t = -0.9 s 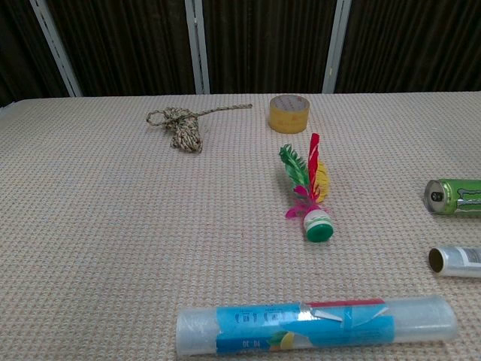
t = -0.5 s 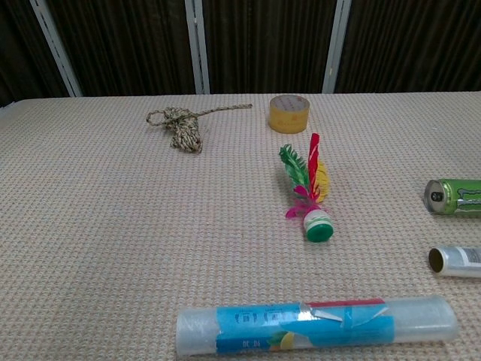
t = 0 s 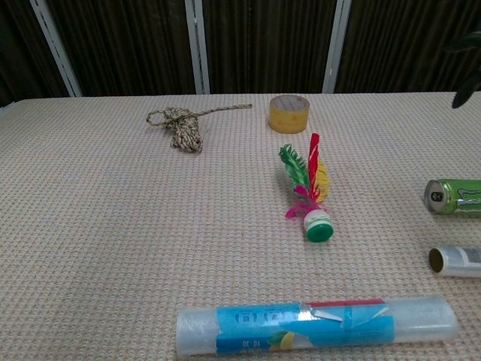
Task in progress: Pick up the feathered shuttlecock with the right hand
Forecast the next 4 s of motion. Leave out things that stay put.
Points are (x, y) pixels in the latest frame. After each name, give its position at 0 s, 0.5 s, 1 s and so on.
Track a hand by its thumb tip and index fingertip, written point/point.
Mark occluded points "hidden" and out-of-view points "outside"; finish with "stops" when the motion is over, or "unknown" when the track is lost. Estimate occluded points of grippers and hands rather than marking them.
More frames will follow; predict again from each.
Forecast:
colorful feathered shuttlecock: (310, 190) (310, 190) (310, 190) (310, 190) (301, 192) (303, 192) (322, 193) (379, 214) (400, 235)
five-fingered robot hand: (479, 147)/(455, 106) (390, 179)/(348, 145) (346, 176)/(309, 155) (330, 174)/(297, 157) (324, 181)/(292, 165) (322, 177)/(309, 166) (343, 166)/(343, 158) (427, 146)/(420, 132) (479, 126)/(464, 102)

